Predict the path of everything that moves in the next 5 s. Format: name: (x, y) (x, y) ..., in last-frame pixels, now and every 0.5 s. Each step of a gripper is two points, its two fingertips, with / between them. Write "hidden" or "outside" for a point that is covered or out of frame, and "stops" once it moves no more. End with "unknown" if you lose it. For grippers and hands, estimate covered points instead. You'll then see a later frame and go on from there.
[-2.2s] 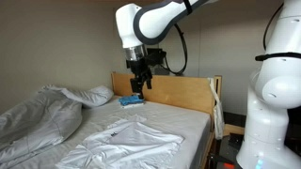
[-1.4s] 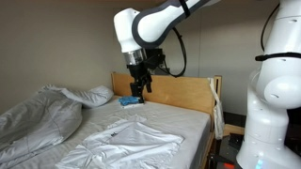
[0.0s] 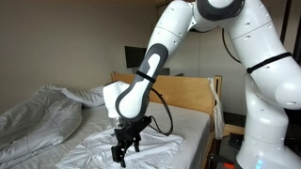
gripper: (137, 152)/(125, 166) (143, 167)/outside outside outside outside outside outside outside outside (150, 157)/(148, 157) (156, 150)/(154, 150)

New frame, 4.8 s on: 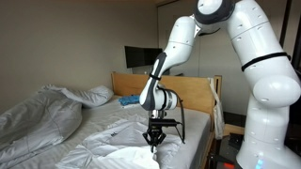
gripper: (154, 152)/(152, 152) (160, 148)/(159, 148) (168, 157)/(166, 157) (182, 158)/(175, 157) (176, 157)/(162, 157) (164, 147)/(148, 150) (145, 130)/(130, 138) (121, 119)/(105, 129) (115, 119)/(98, 130) (104, 121)/(87, 133) (92, 129)/(75, 144)

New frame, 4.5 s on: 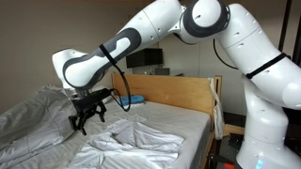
gripper: (103, 122)/(86, 134) (91, 129)/(74, 144) (85, 140)/(69, 156) (88, 142)/(73, 157) (85, 140)/(69, 154) (88, 145)/(73, 160) (91, 154)/outside (98, 154)/outside (99, 155)/outside (109, 156)/outside (107, 153)/outside

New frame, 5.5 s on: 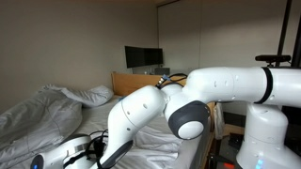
gripper: (104, 145)/(100, 162) (108, 147)/(105, 163) (106, 151)/(103, 167) (94, 157)/outside (94, 150)/(94, 167) (99, 149)/(100, 164) (100, 156)/(101, 164) (99, 160)/(99, 161) (93, 156)/(93, 158) (87, 151)/(86, 152) (89, 143)/(88, 144)

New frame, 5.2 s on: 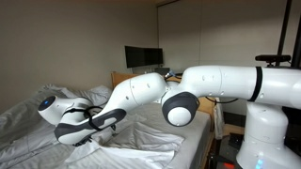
white T-shirt: (130, 144) (133, 142) (137, 141) (140, 140) (142, 139) stops
gripper: (91, 140)/(91, 141) (100, 130)/(99, 130) (110, 119)/(109, 119) (121, 116)/(120, 116) (131, 115)/(131, 115) (138, 114)/(137, 114) (138, 115)/(132, 118) (133, 116)/(122, 121) (133, 109)/(122, 114) (140, 99)/(130, 104) (150, 94)/(141, 98)

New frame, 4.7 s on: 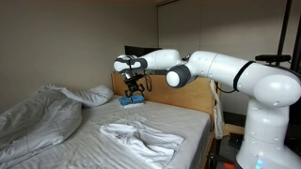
gripper: (143, 97)/(133, 102) (154, 93)/(145, 97) (164, 98)/(158, 101) (162, 105)/(158, 108) (155, 102)/(151, 106) (145, 95)/(142, 100) (136, 82)/(132, 89) (127, 68)/(123, 75) (121, 58)/(116, 66) (118, 50)/(111, 57) (117, 41)/(109, 49)

